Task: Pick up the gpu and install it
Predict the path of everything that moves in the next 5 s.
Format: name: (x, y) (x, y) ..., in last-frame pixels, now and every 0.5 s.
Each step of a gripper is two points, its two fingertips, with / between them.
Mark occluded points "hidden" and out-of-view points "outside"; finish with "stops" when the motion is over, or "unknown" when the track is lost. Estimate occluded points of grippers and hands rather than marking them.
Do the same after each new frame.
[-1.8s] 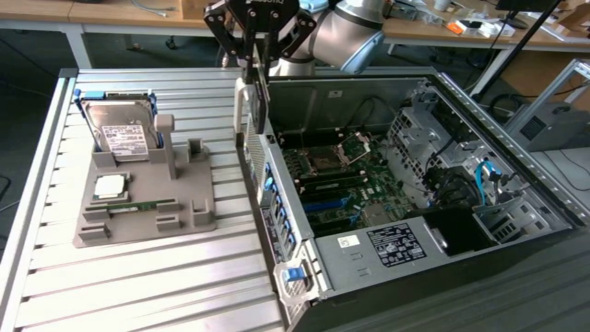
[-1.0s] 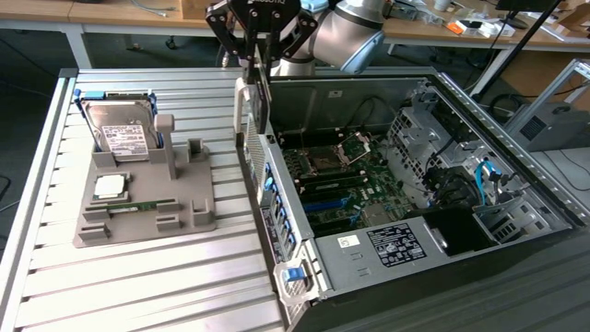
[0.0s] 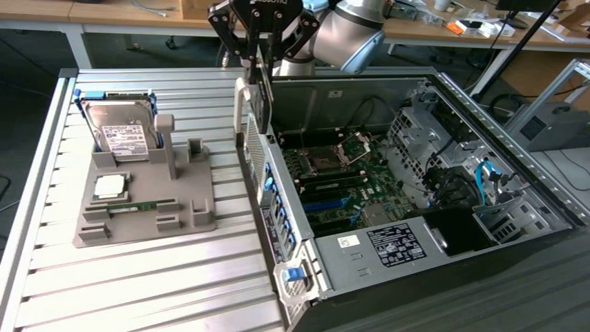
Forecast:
graphics card: (263, 89) (264, 89) (265, 89) (268, 89) (271, 89) (273, 89) (274, 90) (276, 90) stops
gripper: (265, 79)/(253, 79) (266, 79)/(254, 79) (267, 79)/(255, 79) (269, 79)/(257, 79) (271, 79)/(260, 79) (275, 80)/(263, 79) (276, 80)/(264, 79) (277, 80)/(265, 79) stops

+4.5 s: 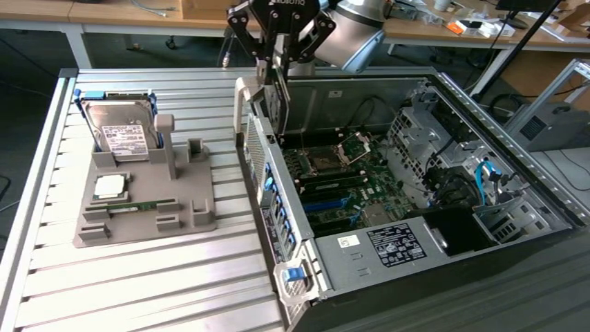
graphics card: (278, 90) (280, 90) (281, 90) (283, 90) (284, 90) (285, 90) (287, 90) (289, 90) (291, 90) stops
gripper: (280, 80)/(268, 80) (281, 80)/(269, 80) (282, 80)/(271, 80) (284, 80)/(272, 80) (285, 80)/(274, 80) (287, 80)/(275, 80) (288, 80)/(276, 80) (289, 80)/(278, 80) (291, 80)/(280, 80) stops

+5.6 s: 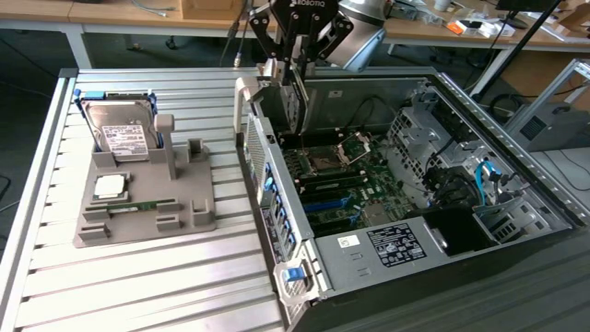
graphics card: (296, 90) (297, 90) (299, 91) (301, 91) (304, 91) (305, 92) (307, 92) (309, 93) (310, 93) stops
gripper: (296, 81)/(285, 80) (298, 81)/(287, 81) (300, 81)/(289, 81) (302, 81)/(291, 81) (304, 81)/(293, 81) (305, 82)/(294, 82) (307, 82)/(296, 82) (309, 83)/(298, 83) (310, 83)/(299, 83) stops

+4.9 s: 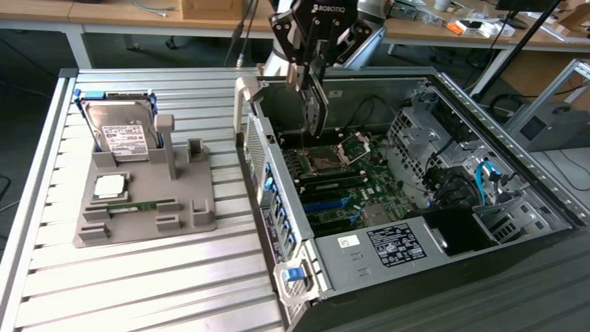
graphics card: (313, 94) (316, 95) (318, 96) (320, 97) (323, 97) (324, 98) (326, 99) (328, 99) stops
gripper: (314, 85)/(303, 85) (316, 86)/(305, 85) (318, 86)/(307, 86) (320, 87)/(309, 87) (322, 88)/(311, 88) (324, 89)/(313, 89) (325, 89)/(315, 89) (327, 90)/(316, 90) stops

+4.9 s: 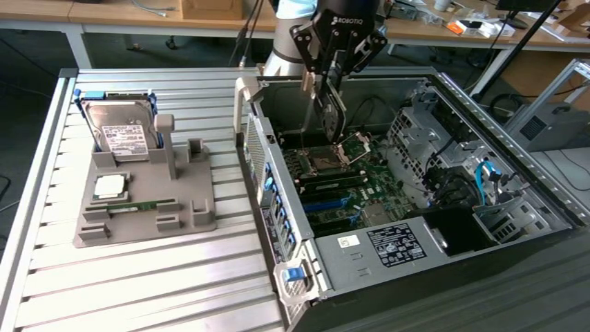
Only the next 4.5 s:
gripper: (331, 93)/(320, 93) (332, 94)/(321, 94) (332, 95)/(322, 95) (333, 96)/(323, 96) (334, 97)/(324, 97) (335, 98)/(325, 98) (336, 99)/(326, 99) stops

